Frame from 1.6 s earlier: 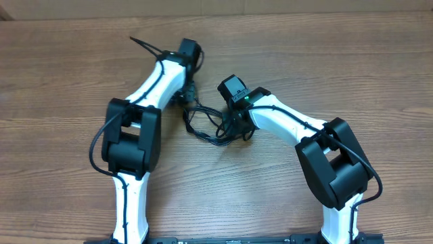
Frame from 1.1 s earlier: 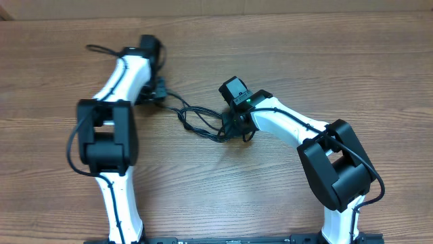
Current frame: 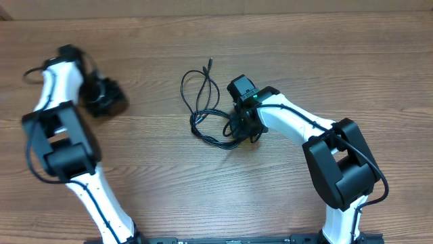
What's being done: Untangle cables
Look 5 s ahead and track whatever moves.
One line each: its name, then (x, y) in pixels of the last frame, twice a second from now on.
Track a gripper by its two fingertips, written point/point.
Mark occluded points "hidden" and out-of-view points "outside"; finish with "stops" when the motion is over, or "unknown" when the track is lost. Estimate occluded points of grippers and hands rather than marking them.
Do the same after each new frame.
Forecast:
black cable bundle: (211, 117) (212, 118) (214, 118) (213, 119) (213, 122) (210, 121) (212, 118) (216, 118) (220, 118) (224, 119) (225, 119)
robot's left gripper: (113, 113)/(129, 101) (165, 92)/(187, 90) (179, 83)/(203, 86) (185, 91)/(207, 94) (177, 94)/(187, 96) (130, 81)/(142, 81) (105, 89)/(122, 84) (127, 80)/(143, 72) (145, 89)/(163, 81) (149, 94)/(163, 89) (153, 119)/(170, 114)
robot's right gripper: (242, 134)/(242, 134) (241, 134)/(243, 134) (241, 134)/(243, 134) (241, 134)/(243, 134) (242, 134)/(242, 134) (243, 136)/(243, 136) (243, 136)/(243, 136) (245, 132)/(247, 132) (223, 123)/(249, 117) (231, 124)/(250, 121) (229, 127)/(249, 123)

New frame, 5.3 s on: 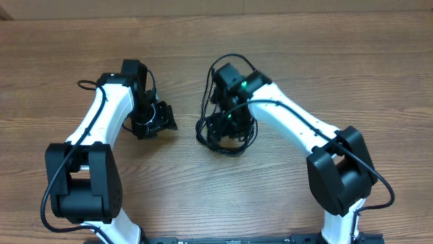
black cable bundle: (225, 119) (225, 120) (220, 125) (218, 129) (218, 128) (218, 128) (217, 121) (215, 110) (211, 106) (208, 102) (211, 101)
robot's left gripper: (158, 136)/(177, 128) (160, 129)/(176, 116) (165, 127)/(178, 111) (161, 130)/(176, 110) (147, 136)/(165, 115) (144, 139)/(163, 118) (151, 140)/(169, 122) (142, 115)/(161, 97) (154, 91)/(166, 75) (184, 82)/(203, 81) (204, 73)/(213, 73)
robot's right gripper: (209, 142)/(229, 137) (205, 148)/(221, 148) (201, 152)/(217, 155) (194, 149)/(197, 150) (192, 141)/(209, 135) (202, 164)/(214, 152) (218, 165)/(218, 165) (200, 121)/(200, 121) (204, 99)/(204, 99) stops

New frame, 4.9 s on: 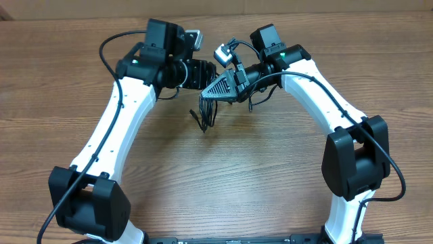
black cable bundle: (210, 102) (216, 100) (222, 98) (223, 102) (224, 106) (225, 111) (225, 112) (225, 112) (225, 111) (225, 108) (225, 106)
robot's left gripper: (201, 74)/(213, 74) (211, 74)/(211, 74) (195, 84)/(195, 84) (168, 85)/(168, 85) (141, 79)/(146, 78) (170, 94)/(185, 92) (187, 106)/(195, 106) (198, 103)/(204, 103) (205, 107)/(210, 107) (209, 108)/(209, 108) (213, 91)/(213, 91)
robot's right gripper: (205, 97)/(205, 97) (206, 97)/(206, 97) (212, 100)/(212, 100) (233, 100)/(233, 100) (236, 110)/(255, 110) (251, 97)/(273, 104) (252, 98)/(258, 100) (241, 101)/(247, 103) (240, 99)/(247, 102) (241, 98)/(247, 101) (238, 86)/(248, 95)

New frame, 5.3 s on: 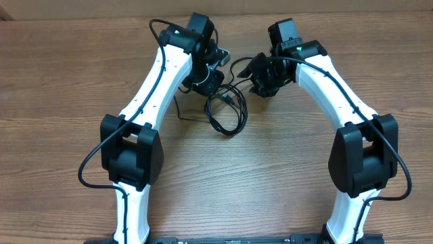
black cable bundle: (225, 104) (225, 106) (225, 106) (226, 107) (226, 109) (227, 111) (226, 116) (224, 124) (223, 131) (223, 132) (229, 134)
robot's left gripper: (213, 93)/(213, 93) (213, 94)/(213, 94) (213, 95)/(213, 95) (214, 95)/(214, 95) (213, 94)/(213, 94) (218, 93)/(218, 93) (221, 94)/(221, 94) (217, 94)/(217, 94) (191, 99)/(203, 97) (194, 115)/(206, 113) (206, 125)/(206, 125)
robot's right gripper: (240, 77)/(250, 89) (238, 76)/(250, 91) (234, 76)/(244, 89) (231, 85)/(231, 85) (244, 83)/(244, 84) (245, 97)/(245, 97) (217, 105)/(217, 105) (209, 122)/(210, 122) (217, 122)/(217, 122) (216, 123)/(216, 123) (217, 126)/(217, 126)

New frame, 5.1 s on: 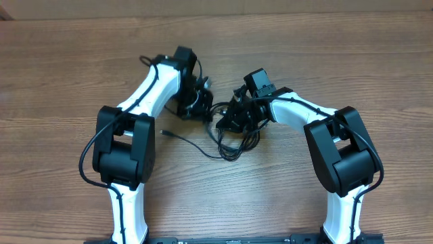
black cable bundle: (230, 134) (225, 125) (220, 121) (223, 119) (224, 122) (224, 123) (224, 123) (225, 122) (227, 120) stops
robot's left gripper: (211, 120)/(211, 120) (233, 81)/(233, 81) (229, 79)/(229, 79) (223, 83)/(223, 83) (223, 84)/(223, 84) (222, 85)/(222, 85) stops
robot's right gripper: (218, 127)/(218, 127) (212, 128)/(214, 129) (218, 117)/(238, 121) (229, 128)/(246, 122) (215, 145)/(230, 132) (222, 135)/(242, 122) (209, 144)/(227, 127) (207, 150)/(225, 130) (212, 154)/(226, 136) (207, 149)/(222, 131) (214, 143)/(231, 123)

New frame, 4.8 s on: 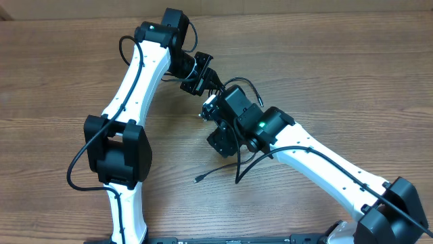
black cable bundle: (228, 120) (229, 119) (229, 119) (230, 118) (225, 124) (213, 128) (213, 122) (214, 116) (211, 117) (213, 74) (216, 56)
robot's left gripper: (223, 88)/(223, 88) (223, 88)/(223, 88) (223, 88)/(223, 88) (224, 88)/(224, 88) (219, 88)/(219, 88) (205, 88)/(205, 88) (195, 87)/(195, 87) (182, 87)/(182, 87) (193, 83)/(193, 83) (203, 31)/(203, 31) (212, 16)/(212, 16)
robot's right gripper: (213, 144)/(229, 125) (214, 143)/(230, 124) (215, 137)/(232, 117) (222, 139)/(240, 118) (228, 154)/(228, 154) (200, 147)/(200, 147) (217, 123)/(217, 123) (279, 83)/(279, 83) (333, 87)/(333, 87) (328, 90)/(335, 100) (287, 77)/(302, 90)

